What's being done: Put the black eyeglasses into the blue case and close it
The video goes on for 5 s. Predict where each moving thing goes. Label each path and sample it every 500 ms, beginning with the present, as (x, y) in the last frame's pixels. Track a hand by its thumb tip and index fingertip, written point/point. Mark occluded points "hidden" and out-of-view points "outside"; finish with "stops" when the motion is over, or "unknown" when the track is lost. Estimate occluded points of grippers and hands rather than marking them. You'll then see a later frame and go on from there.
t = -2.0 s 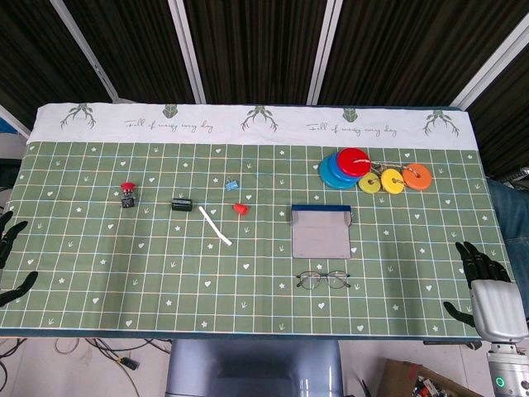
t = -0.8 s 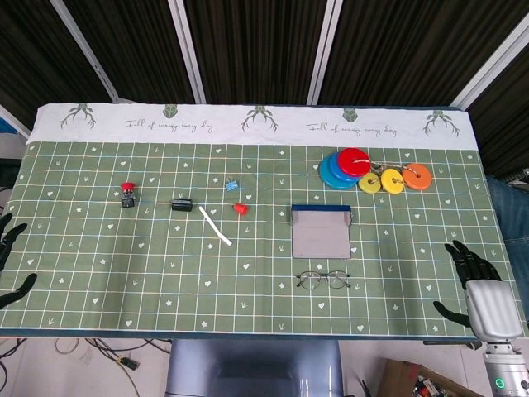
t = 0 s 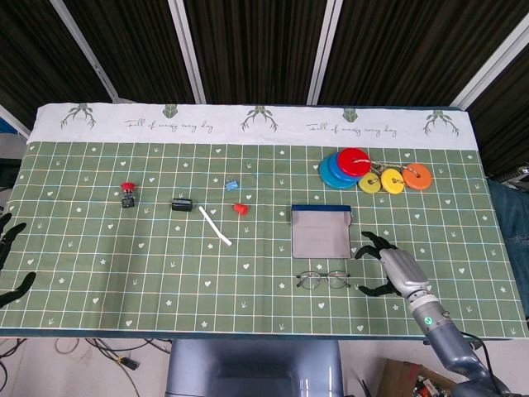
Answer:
black eyeglasses: (323, 280) (323, 280) (323, 280) (323, 280) (323, 279) (323, 279) (323, 279) (323, 277) (322, 275) (323, 268) (327, 251)
right robot hand: (359, 287)/(356, 257) (341, 279)/(339, 261) (329, 280)/(328, 265) (324, 278)/(325, 268) (323, 275)/(325, 268) (322, 275)/(323, 269) (321, 275)/(322, 270) (322, 275)/(322, 270) (322, 275)/(322, 271) (323, 268)/(324, 264) (327, 249)/(327, 245)

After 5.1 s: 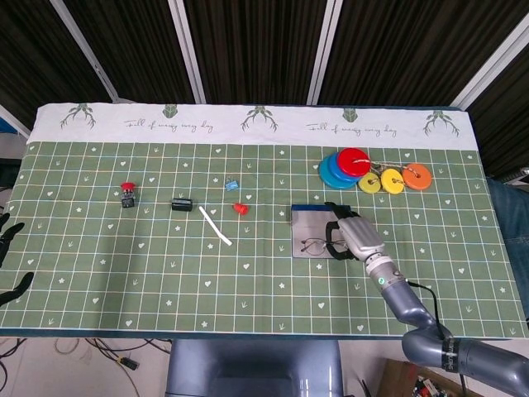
black eyeglasses: (327, 247) (327, 231) (324, 227) (324, 223) (322, 219) stops
right robot hand: (327, 246)/(328, 241) (327, 229)/(328, 225) (323, 225)/(324, 222) (322, 221)/(324, 218) (320, 218)/(322, 215) (319, 218)/(321, 214) (321, 221)/(321, 215) (323, 225)/(318, 203) (329, 240)/(321, 200) (337, 264)/(327, 229) (333, 266)/(325, 237)

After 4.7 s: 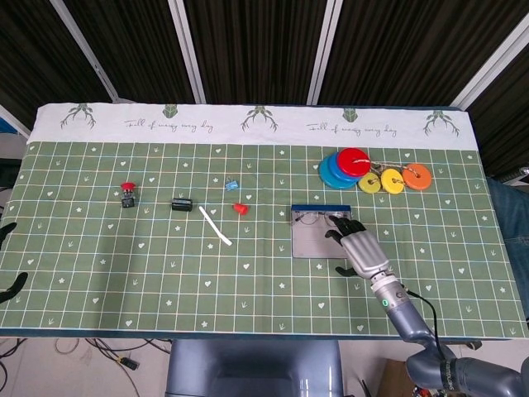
blue glasses case: (321, 232) (321, 232) (321, 232) (321, 232) (321, 231) (321, 228) (320, 221) (319, 215) (318, 213) (318, 213) (313, 224)
right robot hand: (336, 268)/(326, 237) (332, 264)/(324, 237) (329, 261)/(324, 237) (329, 261)/(324, 239) (329, 259)/(325, 241) (329, 255)/(325, 241) (327, 246)/(323, 234) (324, 234)/(320, 222) (320, 230)/(317, 222) (318, 232)/(317, 227) (314, 242)/(314, 238)

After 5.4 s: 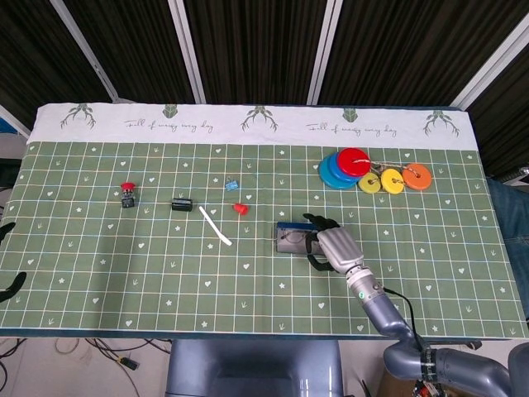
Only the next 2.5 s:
black eyeglasses: (306, 237) (299, 245) hidden hidden hidden hidden
blue glasses case: (306, 238) (299, 245) (295, 242) (297, 234) stops
right robot hand: (309, 256)/(309, 251) (304, 253)/(303, 247) (301, 245)/(298, 234) (301, 234)/(298, 219) (301, 231)/(293, 186) (304, 232)/(297, 180)

